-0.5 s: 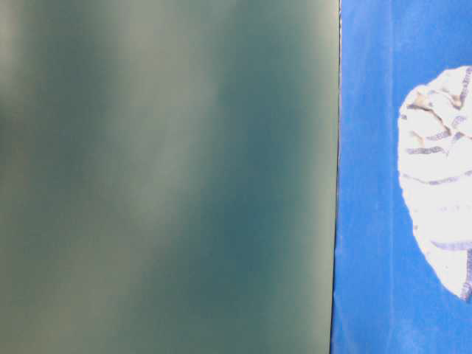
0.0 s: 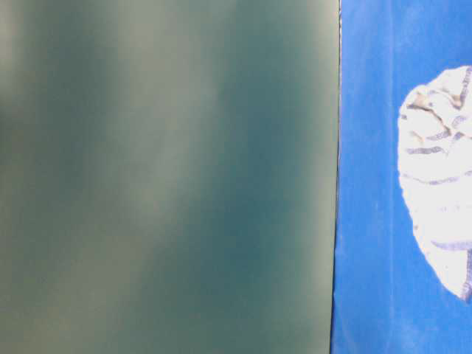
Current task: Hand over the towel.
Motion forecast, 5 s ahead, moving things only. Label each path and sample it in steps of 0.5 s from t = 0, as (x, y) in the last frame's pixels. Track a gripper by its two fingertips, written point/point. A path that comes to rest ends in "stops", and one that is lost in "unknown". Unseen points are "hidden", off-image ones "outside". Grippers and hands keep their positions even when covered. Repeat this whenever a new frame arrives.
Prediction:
white towel with blue stripes: (445, 181) (446, 181) (447, 181) (443, 177) (410, 156) (236, 184) (148, 211) (133, 216) (129, 251) (130, 262) (134, 258)
left gripper: outside outside outside (456, 112)/(455, 116) (368, 121)/(362, 124) (164, 160)/(161, 163) (62, 204)/(68, 208) (44, 212)/(52, 217) (48, 212)/(56, 216) (53, 210)/(61, 215) (56, 209)/(65, 214)
right gripper: outside outside outside outside outside outside outside (124, 84)/(137, 99) (144, 225)/(153, 212) (157, 276)/(163, 259) (163, 276)/(167, 264)

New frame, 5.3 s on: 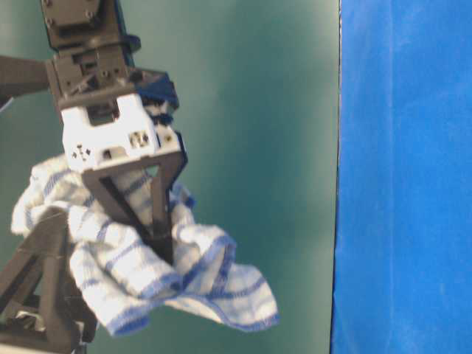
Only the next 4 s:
white towel with blue stripes: (136, 251) (125, 145) (222, 158) (318, 171) (400, 183) (407, 181) (422, 215) stops
left gripper: (56, 209)/(65, 215) (50, 297)/(17, 319) (54, 308)/(21, 332) (57, 318)/(26, 343) (60, 327)/(29, 352) (61, 326)/(28, 351) (63, 325)/(30, 350) (63, 325)/(32, 349) outside
right gripper: (165, 265)/(169, 254) (151, 154)/(156, 145) (254, 159)/(255, 151) (358, 164)/(356, 157) (447, 169)/(441, 163) (467, 171)/(451, 166) (287, 151)/(282, 146) (101, 87)/(114, 92) (90, 36)/(86, 33)

